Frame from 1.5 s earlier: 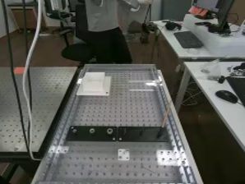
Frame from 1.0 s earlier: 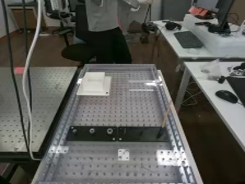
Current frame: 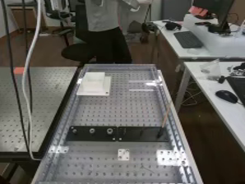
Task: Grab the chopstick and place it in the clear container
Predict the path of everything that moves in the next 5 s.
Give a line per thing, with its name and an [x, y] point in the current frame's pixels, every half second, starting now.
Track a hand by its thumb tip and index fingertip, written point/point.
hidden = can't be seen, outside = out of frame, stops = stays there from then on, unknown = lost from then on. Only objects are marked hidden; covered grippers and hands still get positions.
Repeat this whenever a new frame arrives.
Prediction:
five-fingered robot hand: outside outside outside [128, 6]/[147, 5] [124, 10]/[143, 9] [121, 13]/[139, 13] [121, 15]/[140, 16] [122, 18]/[142, 19] [123, 26]/[148, 27] [124, 39]/[154, 43] [124, 51]/[155, 59]

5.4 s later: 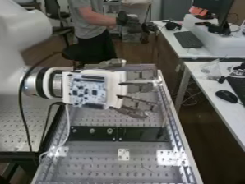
five-fingered robot hand: [125, 62]/[157, 74] [136, 82]/[172, 92] [151, 90]/[184, 100] [154, 93]/[184, 103] [157, 96]/[184, 106] [160, 98]/[184, 108] [163, 100]/[185, 110] [166, 102]/[186, 111] [165, 103]/[181, 108] [164, 103]/[178, 107] [164, 103]/[178, 106]

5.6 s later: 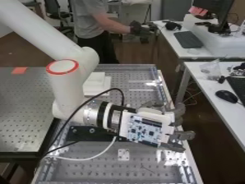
five-fingered robot hand: [164, 104]/[179, 105] [164, 104]/[179, 105] [164, 105]/[178, 104] [165, 105]/[178, 104] [164, 106]/[180, 105] [164, 106]/[183, 105] [163, 107]/[185, 106] [163, 107]/[186, 106] [163, 106]/[181, 105] [163, 106]/[176, 105] [165, 108]/[172, 107]

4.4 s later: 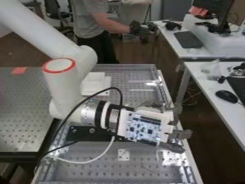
five-fingered robot hand: [163, 106]/[176, 105] [164, 107]/[173, 106] [166, 108]/[175, 107] [167, 108]/[181, 108] [166, 108]/[179, 109] [164, 107]/[173, 109] [164, 108]/[168, 109] [165, 107]/[169, 108] [167, 107]/[170, 107] [168, 99]/[173, 100] [168, 83]/[172, 84]

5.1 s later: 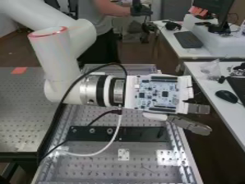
wooden chopstick: hidden hidden [157, 62] [147, 55] [141, 51] [137, 50] [139, 55] [138, 60] [137, 62] [133, 68] [130, 72]
five-fingered robot hand: [168, 79]/[172, 80] [163, 65]/[167, 65] [158, 51]/[163, 50] [149, 44]/[153, 43] [143, 41]/[147, 41] [139, 40]/[143, 40] [141, 45]/[145, 46] [140, 51]/[144, 53] [138, 54]/[142, 55] [134, 60]/[138, 62] [132, 64]/[136, 66]

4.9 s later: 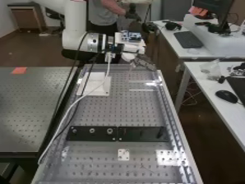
wooden chopstick: [130, 72] [131, 74] [132, 75] [133, 78] stops
five-fingered robot hand: [131, 63]/[135, 65] [133, 66]/[137, 68] [134, 67]/[140, 70] [135, 66]/[148, 69] [138, 56]/[157, 59] [141, 45]/[166, 46] [142, 35]/[170, 36] [142, 33]/[167, 39] [144, 25]/[169, 34] [147, 10]/[174, 16] [145, 2]/[171, 8]

